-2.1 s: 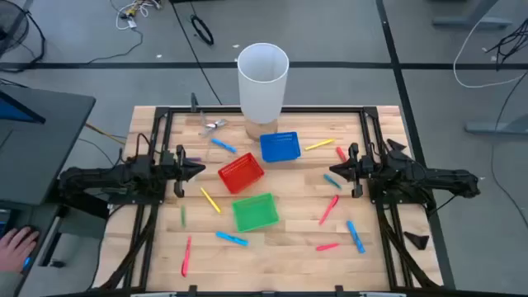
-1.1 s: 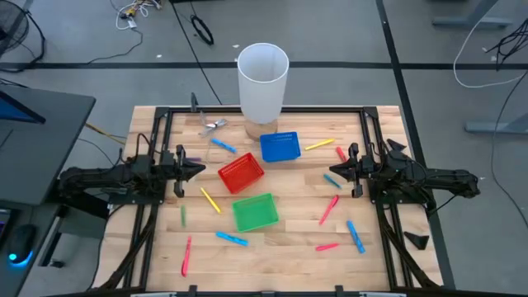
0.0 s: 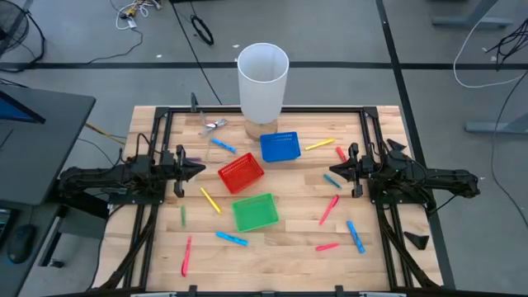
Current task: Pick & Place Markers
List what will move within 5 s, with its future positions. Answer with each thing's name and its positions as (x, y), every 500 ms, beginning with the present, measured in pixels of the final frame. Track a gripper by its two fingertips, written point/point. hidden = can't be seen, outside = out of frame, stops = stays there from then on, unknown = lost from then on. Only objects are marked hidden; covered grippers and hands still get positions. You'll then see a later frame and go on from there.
robot's left gripper: (206, 168)/(206, 168) (206, 165)/(206, 165) (206, 166)/(206, 166) (198, 157)/(198, 161) (180, 142)/(178, 150) (193, 142)/(192, 151) (206, 143)/(207, 151) (203, 145)/(205, 154) (199, 157)/(199, 167) (208, 168)/(202, 176) (210, 171)/(202, 177)

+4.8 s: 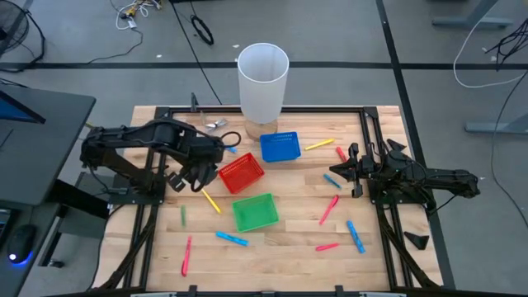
yellow marker: (210, 200) (210, 200) (210, 200) (210, 200) (210, 200) hidden hidden (207, 196) (207, 188) (214, 183) (226, 175)
robot's left gripper: (210, 170)/(203, 176) (203, 176)/(196, 182) (206, 187)/(200, 194) (209, 194)/(203, 200) (211, 196)/(205, 202) (211, 197)/(205, 203) (209, 201)/(208, 201) (203, 198)/(202, 199) (201, 191)/(201, 192) (207, 189)/(208, 190) (225, 177)/(225, 177)

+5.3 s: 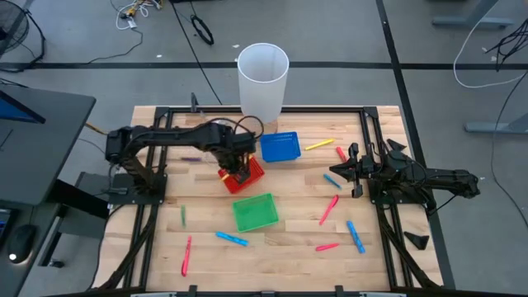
robot's left gripper: (234, 169)/(234, 170) (233, 164)/(234, 164) (235, 167)/(236, 169) (234, 166)/(238, 170) (234, 171)/(238, 178) (231, 176)/(231, 183) (218, 204)/(211, 209) (206, 225)/(198, 226) (194, 236)/(185, 237) (186, 248)/(177, 249) (187, 253)/(178, 253)

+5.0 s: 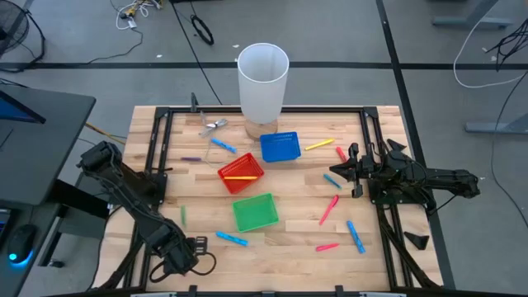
pink marker: hidden (186, 256) (186, 256) (188, 256) (189, 253) (191, 249) (191, 242) (191, 235) (197, 223) (205, 210) (217, 192)
robot's left gripper: (187, 253)/(178, 253) (188, 251)/(180, 251) (190, 254)/(183, 254) (187, 255)/(186, 255) (192, 251)/(191, 251) (192, 245)/(192, 246) (190, 241)/(190, 242) (187, 236)/(187, 237) (189, 233)/(189, 234) (203, 213)/(204, 213) (213, 193)/(213, 193)

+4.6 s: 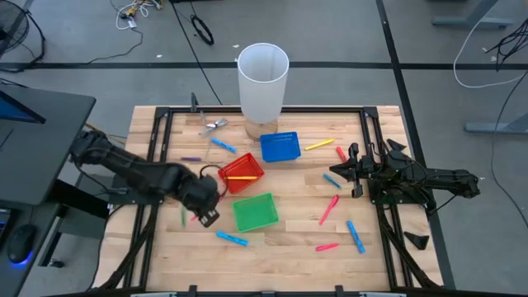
pink marker: (207, 208) (219, 188) (233, 173) (236, 168) (238, 170) (239, 173) (239, 175) hidden hidden hidden (238, 177)
robot's left gripper: (206, 208)/(206, 209) (216, 190)/(216, 190) (231, 176)/(232, 176) (235, 168)/(235, 169) (235, 170)/(236, 170) (238, 173)/(239, 173) (237, 171)/(240, 174) (236, 169)/(241, 175) (237, 169)/(243, 176) (252, 180)/(254, 190) (255, 198)/(256, 209)

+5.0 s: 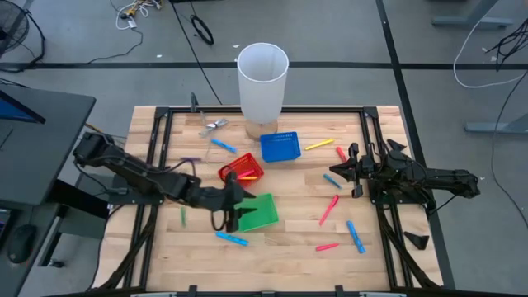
robot's right gripper: (329, 169)/(329, 168) (329, 169)/(329, 168) (329, 169)/(329, 168) (330, 169)/(330, 167) (332, 156)/(332, 155) (325, 151)/(326, 149) (326, 157)/(329, 144) (330, 155)/(330, 140) (331, 142)/(327, 129) (326, 129)/(323, 117) (326, 130)/(323, 118)

